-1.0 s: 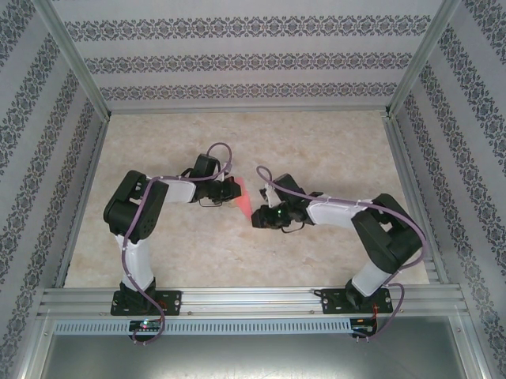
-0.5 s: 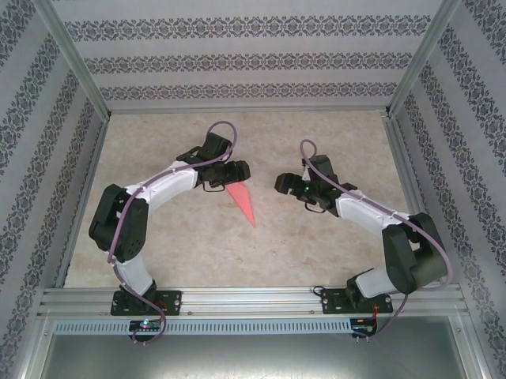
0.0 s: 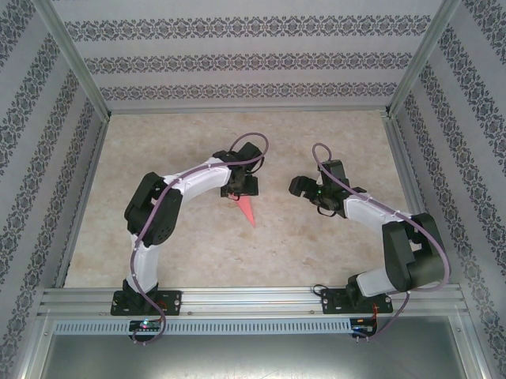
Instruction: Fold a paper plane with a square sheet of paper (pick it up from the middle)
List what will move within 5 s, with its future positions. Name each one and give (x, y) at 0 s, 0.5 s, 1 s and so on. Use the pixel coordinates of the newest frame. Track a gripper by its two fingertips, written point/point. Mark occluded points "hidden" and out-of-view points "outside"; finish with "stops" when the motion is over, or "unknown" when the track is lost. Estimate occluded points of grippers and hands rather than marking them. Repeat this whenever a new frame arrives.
pink folded paper plane: (241, 200) (240, 197) (240, 195) (239, 193) (235, 196) (232, 199) stops
robot's left gripper: (232, 193)/(251, 192) (233, 195)/(243, 195) (232, 196)/(233, 196) (236, 184)/(237, 183) (228, 197)/(228, 197) (221, 205)/(221, 204) stops
robot's right gripper: (294, 187)/(314, 196) (292, 188)/(311, 197) (289, 190)/(307, 198) (277, 192)/(295, 198) (252, 191)/(266, 194) (230, 199)/(243, 199) (227, 208)/(245, 205) (229, 205)/(242, 203) (228, 206)/(241, 204) (229, 212)/(241, 210) (233, 213)/(239, 212)

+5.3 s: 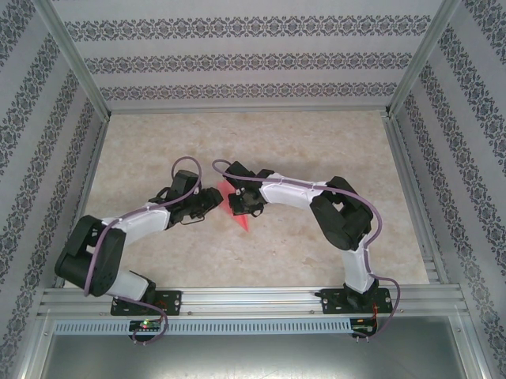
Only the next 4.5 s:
pink folded paper plane: (232, 201) (241, 198) (250, 195) (256, 188) (257, 176) (258, 168) stops
robot's left gripper: (212, 205)/(221, 199) (188, 211)/(210, 198) (186, 213)/(209, 199) (184, 213)/(207, 200) (182, 205)/(206, 193) (166, 168)/(193, 158) (131, 193)/(159, 185) (145, 185)/(172, 182) (149, 180)/(175, 179) (151, 176)/(178, 177)
robot's right gripper: (238, 210)/(241, 210) (255, 202)/(259, 201) (258, 207)/(261, 207) (260, 184)/(261, 184) (259, 177)/(264, 177) (264, 151)/(284, 152) (344, 172)/(372, 178) (340, 174)/(368, 178) (330, 172)/(357, 174) (329, 172)/(356, 173)

